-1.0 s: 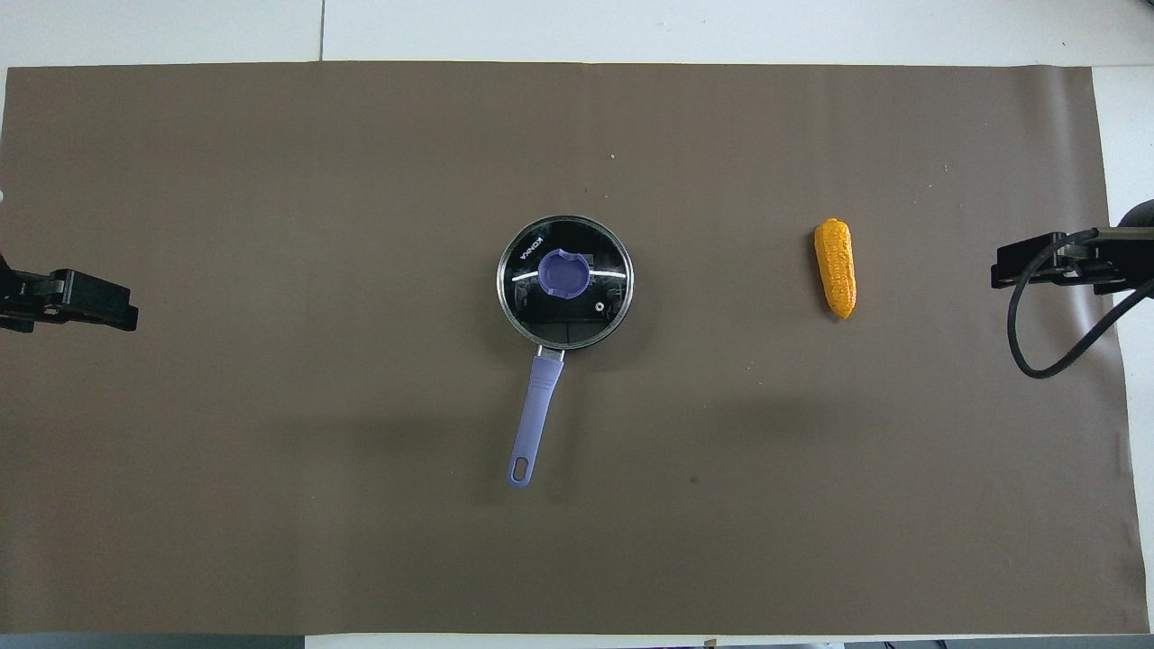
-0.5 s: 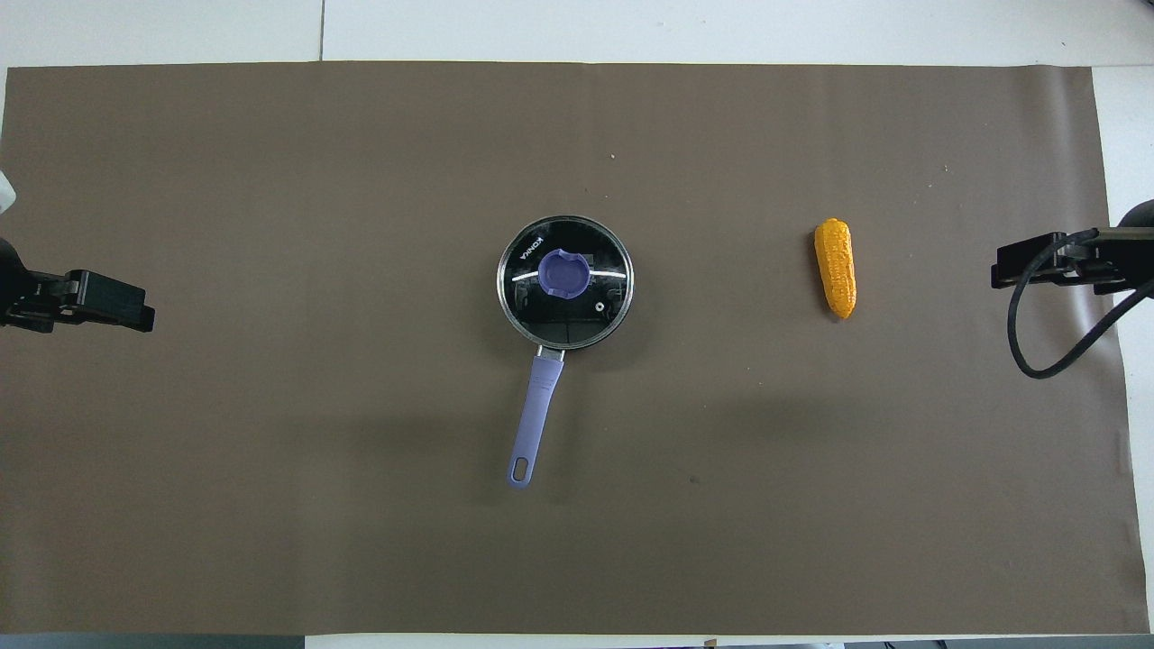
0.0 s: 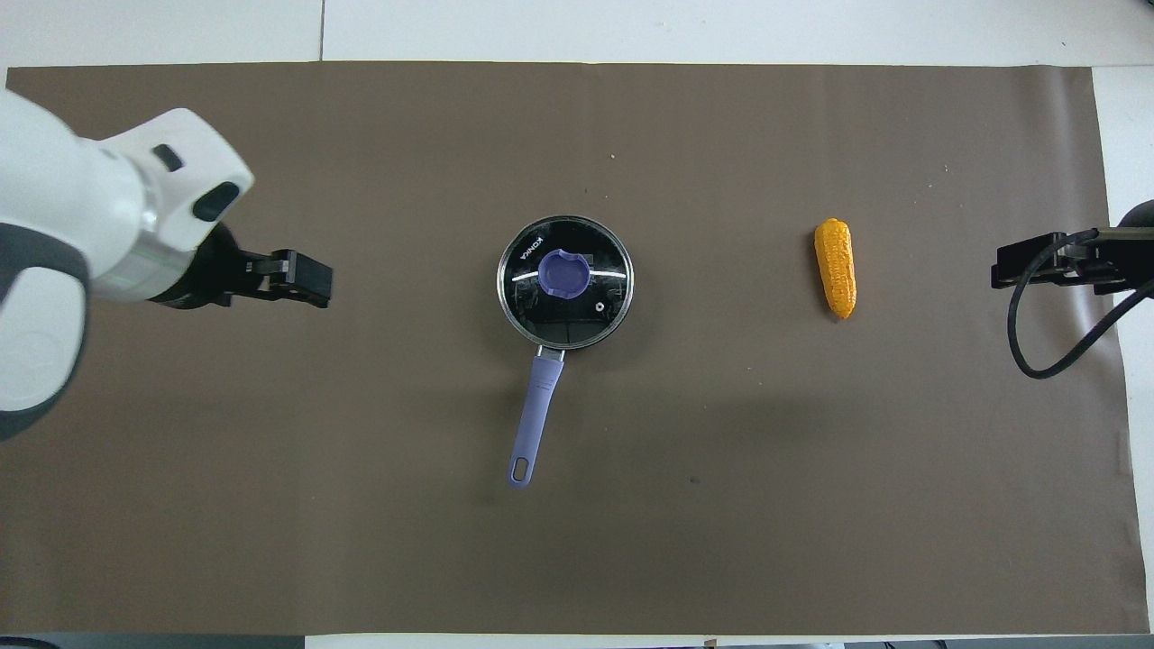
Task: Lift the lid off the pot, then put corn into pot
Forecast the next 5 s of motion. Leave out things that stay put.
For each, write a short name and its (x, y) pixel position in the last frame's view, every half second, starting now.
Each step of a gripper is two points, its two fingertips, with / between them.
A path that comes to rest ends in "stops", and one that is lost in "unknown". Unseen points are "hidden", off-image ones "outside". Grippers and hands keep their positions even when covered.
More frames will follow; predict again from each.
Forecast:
yellow corn cob: (835, 267) (835, 267) (835, 267) (835, 267) (835, 267) (835, 267) (835, 267) (835, 267) (835, 267) (833, 263) (846, 238)
robot's left gripper: (314, 295)/(224, 294) (532, 255)/(454, 251) (581, 276)/(506, 263) (597, 276)/(526, 261) (591, 273)/(522, 255) (591, 276)/(523, 256) (592, 277)/(525, 258) (589, 278)/(530, 260) (588, 278)/(540, 264) stops
robot's right gripper: (1092, 281)/(996, 276) (1092, 281)/(996, 276) (1092, 281)/(996, 276) (1092, 282)/(996, 276) (1086, 291)/(991, 287) (1012, 251)/(928, 252) (896, 263)/(830, 266) (870, 266)/(807, 269) (859, 270)/(803, 272) (841, 266)/(814, 268) (858, 239)/(828, 241)

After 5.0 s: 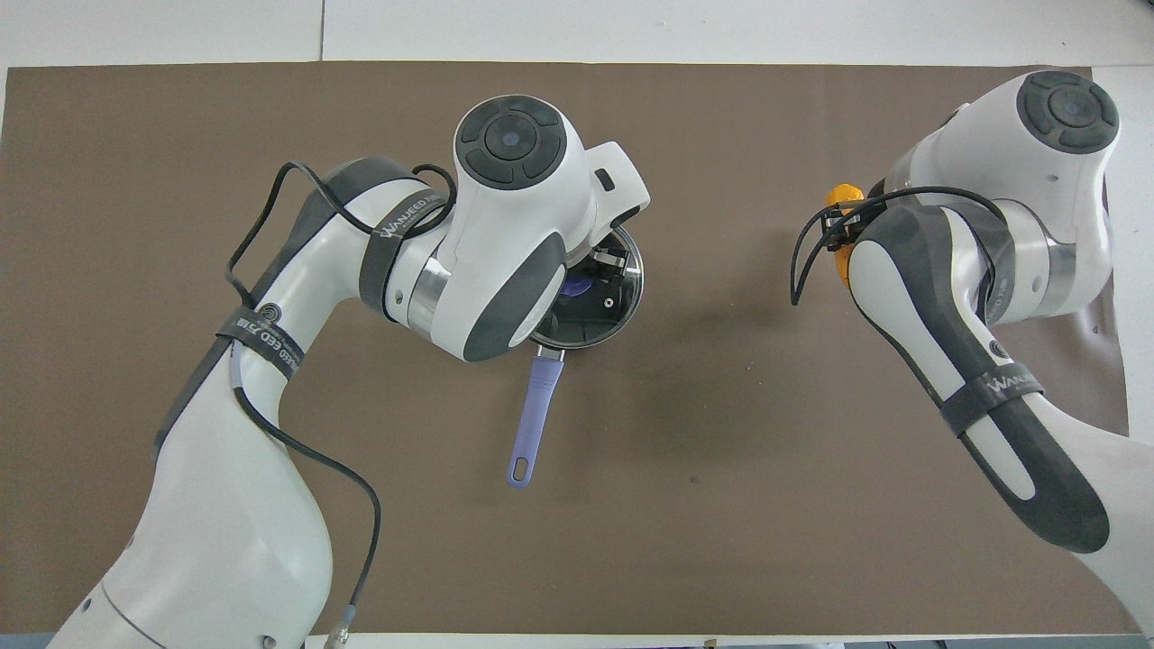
glass lid with purple knob: (575, 279) (448, 258) (264, 245) (188, 275) (180, 312) (195, 334) stops
yellow corn cob: (847, 238) (744, 233) (585, 268) (555, 287) (564, 287) (565, 287) (588, 297) stops
robot's left gripper: (594, 273)/(544, 261) (474, 245)/(418, 242) (274, 229)/(222, 233) (191, 266)/(143, 269) (185, 302)/(137, 305) (201, 324)/(155, 327) (202, 329)/(154, 334) (191, 307)/(123, 311) (148, 265)/(62, 273) (136, 332)/(40, 338) (133, 316)/(35, 321)
robot's right gripper: (858, 239)/(828, 241) (755, 240)/(724, 239) (599, 253)/(569, 248) (569, 286)/(540, 281) (586, 286)/(549, 279) (700, 223)/(626, 215) (982, 208)/(886, 213) (1091, 290)/(991, 296) (1099, 295)/(998, 300) (1111, 272)/(1011, 277) (1128, 273)/(1028, 277)

